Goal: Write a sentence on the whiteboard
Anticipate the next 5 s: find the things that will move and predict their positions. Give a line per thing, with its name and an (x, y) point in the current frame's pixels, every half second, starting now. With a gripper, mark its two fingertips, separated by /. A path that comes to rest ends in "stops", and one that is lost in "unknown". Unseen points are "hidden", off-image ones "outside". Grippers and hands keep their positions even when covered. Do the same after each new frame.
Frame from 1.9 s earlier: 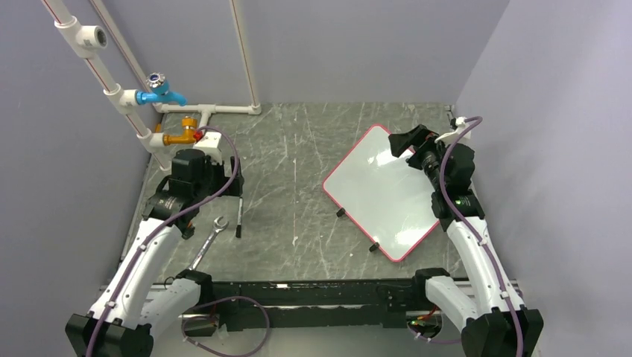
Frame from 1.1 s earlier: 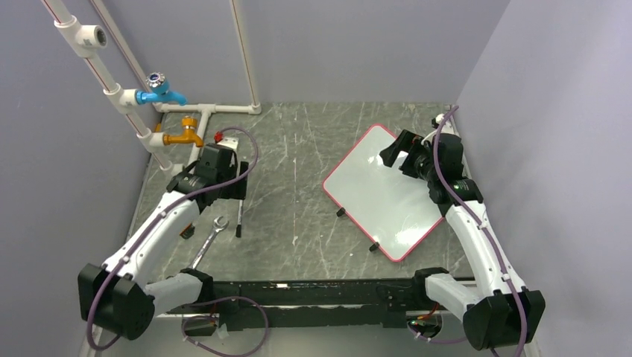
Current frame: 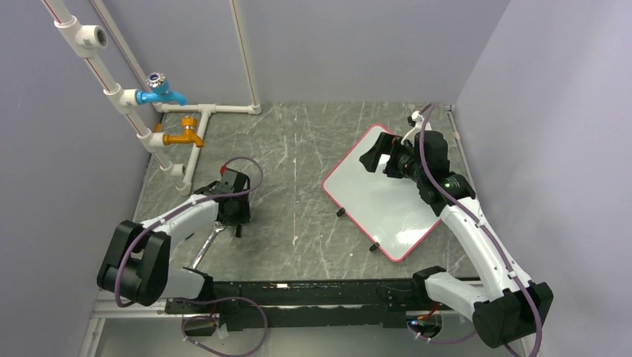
red-framed whiteboard: (389, 193) (389, 193) (389, 193) (387, 194) (382, 197) (370, 206) (369, 206) (369, 206) (367, 205) stops
white marker pen: (240, 212) (240, 212) (255, 206) (255, 208) (253, 210) (253, 210) (258, 208) (263, 206) stops
black marker cap: (238, 231) (239, 230) (250, 226) stops
robot's left gripper: (233, 223)/(246, 221) (241, 221)/(241, 221) (253, 220)/(253, 220) (257, 210)/(257, 210) (256, 216)/(256, 216) (256, 216)/(256, 216) (259, 213)/(259, 213) stops
robot's right gripper: (362, 158)/(387, 162) (392, 153)/(422, 163) (431, 140)/(453, 154) (418, 148)/(434, 156) (390, 145)/(405, 150) (352, 151)/(368, 152) (404, 140)/(434, 150) (448, 180)/(467, 196) (435, 188)/(452, 201) (417, 191)/(433, 203) (432, 187)/(445, 201)

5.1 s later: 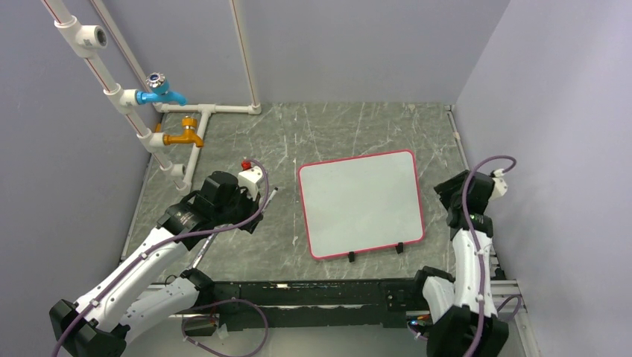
red-framed whiteboard: (361, 204) (359, 204) (354, 205) (345, 206) stops
white marker pen: (264, 207) (264, 207) (264, 207) (264, 207) (271, 205) (289, 199) (313, 190) (325, 186) stops
black marker cap: (251, 226) (251, 226) (251, 226) (251, 226) (258, 223) (266, 220) hidden hidden hidden hidden hidden
robot's left gripper: (262, 217)/(262, 217) (262, 217)/(262, 217) (262, 217)/(262, 217) (262, 217)/(262, 217) (264, 217)/(264, 217) (288, 203)/(288, 203) (308, 197)/(308, 197) (313, 199)/(313, 199) (313, 199)/(313, 199) (308, 200)/(308, 200) (305, 199)/(305, 199)
robot's right gripper: (440, 186)/(449, 200) (425, 194)/(429, 206) (413, 196)/(416, 208) (404, 206)/(408, 218) (427, 178)/(439, 197) (383, 156)/(401, 165) (336, 177)/(345, 173) (317, 188)/(322, 185) (313, 194)/(318, 192) (313, 195)/(316, 194) (310, 198)/(313, 197)

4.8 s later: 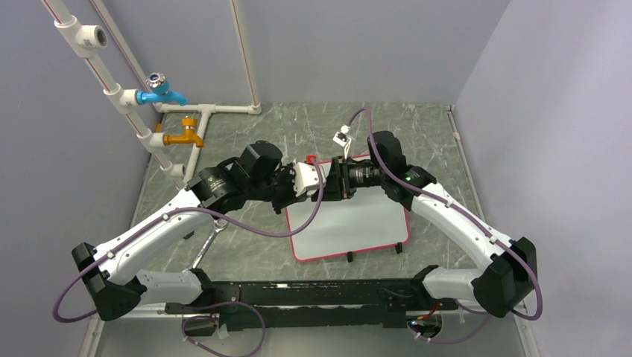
white marker pen: (324, 189) (324, 189) (324, 189) (323, 191) (321, 194) (320, 195) (323, 194) (327, 193) (342, 189) (360, 187) (367, 189)
robot's left gripper: (305, 199)/(305, 199) (306, 200)/(306, 200) (306, 201)/(306, 201) (304, 202)/(304, 203) (294, 190)/(300, 210) (297, 192)/(302, 207) (301, 195)/(305, 205) (305, 201)/(305, 202) (300, 199)/(300, 199) (285, 187)/(285, 188) (251, 189)/(252, 190)
robot's right gripper: (311, 198)/(314, 197) (308, 197)/(311, 196) (306, 198)/(308, 197) (304, 200)/(305, 200) (313, 198)/(314, 198) (316, 196)/(317, 195) (315, 196)/(316, 196) (317, 194)/(318, 194) (340, 187)/(341, 186) (356, 186)/(357, 185) (361, 187)/(363, 186)

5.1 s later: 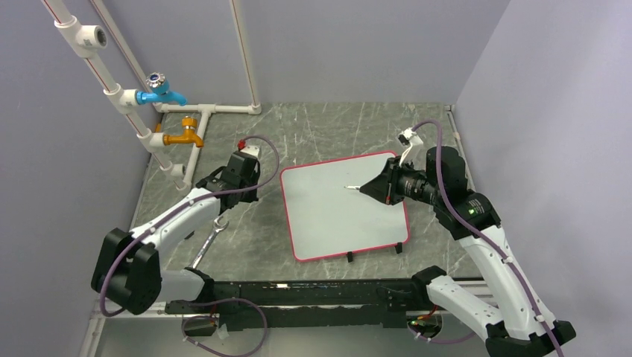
red-framed whiteboard: (346, 206) (346, 206) (346, 206) (346, 206) (346, 206) (346, 206) (350, 206) (360, 206) stops
white marker pen: (368, 189) (374, 186) (381, 183) (383, 182) (383, 182) (382, 182) (381, 183) (376, 184) (353, 194) (337, 198) (331, 198)
robot's left gripper: (251, 193)/(252, 193) (254, 197)/(260, 198) (249, 194)/(266, 196) (260, 174)/(277, 177) (274, 180)/(284, 184) (286, 183)/(292, 186) (295, 185)/(296, 186) (305, 185)/(306, 186) (306, 186)/(307, 187) (304, 187)/(305, 188) (301, 189)/(303, 190)
robot's right gripper: (362, 188)/(364, 187) (369, 183)/(371, 183) (375, 180)/(377, 179) (375, 179)/(377, 179) (375, 179)/(377, 179) (374, 179)/(376, 179) (373, 179)/(375, 179) (369, 181)/(371, 181) (344, 191)/(346, 190) (327, 197)/(329, 196) (323, 193)/(325, 192)

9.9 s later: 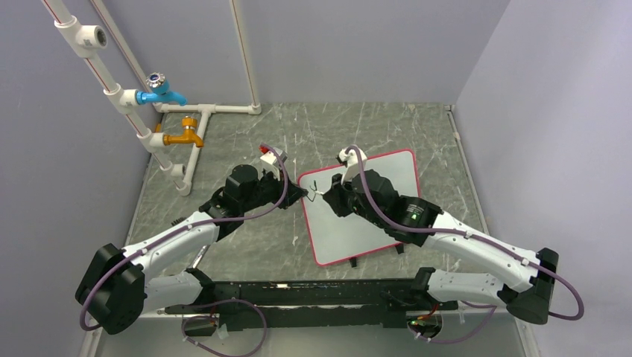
white marker pen: (334, 197) (342, 196) (341, 194) (337, 196) (339, 199) (342, 196) (344, 193) (347, 190) (347, 193) (348, 198) (349, 198)
robot's right gripper: (325, 195)/(327, 194) (332, 191)/(335, 191) (333, 189)/(335, 188) (328, 190)/(330, 189) (330, 195)/(332, 194) (333, 191)/(335, 191) (334, 186)/(337, 186) (338, 182)/(341, 182) (337, 186)/(340, 185) (339, 192)/(341, 191) (341, 193)/(343, 192)

